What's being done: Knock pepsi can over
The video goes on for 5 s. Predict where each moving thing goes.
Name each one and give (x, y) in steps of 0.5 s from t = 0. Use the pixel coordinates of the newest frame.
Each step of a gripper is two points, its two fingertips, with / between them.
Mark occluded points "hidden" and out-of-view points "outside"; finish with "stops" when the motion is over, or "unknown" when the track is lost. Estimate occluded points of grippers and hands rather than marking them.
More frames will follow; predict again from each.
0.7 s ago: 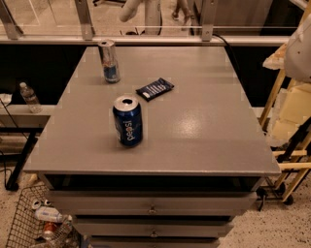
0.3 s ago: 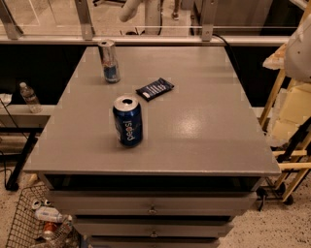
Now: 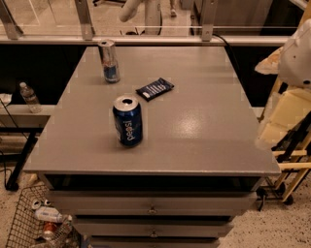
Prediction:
robot gripper with cream fingers: (260, 145)/(256, 69) (238, 150)/(239, 75) (224, 151)/(228, 78) (201, 149)/(207, 80) (164, 147)/(171, 85) (139, 148)/(148, 90) (129, 149)/(140, 93) (122, 150)/(135, 94) (119, 150)/(131, 96) (117, 150)/(129, 99) (117, 147)/(127, 103)

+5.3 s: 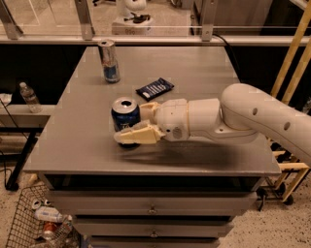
blue Pepsi can: (126, 123) (128, 120) (132, 111) (125, 111) (114, 120) (103, 135) (108, 132) (113, 126) stops
robot gripper with cream fingers: (117, 138)/(123, 111) (119, 135)/(125, 109) (124, 125)/(129, 101) (122, 128)/(125, 102) (117, 138)/(115, 110) (111, 153)/(104, 125) (118, 148)/(106, 122) (123, 141)/(110, 116) (121, 139)/(108, 115) (123, 143)/(107, 112) (130, 152)/(105, 103)

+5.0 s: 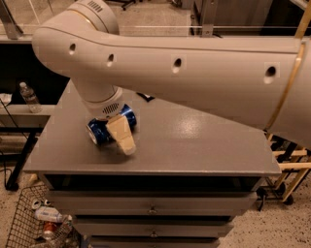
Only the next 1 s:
robot gripper with cream fingers: (130, 152)/(105, 103) (146, 147)/(125, 97) (166, 144)/(152, 93)

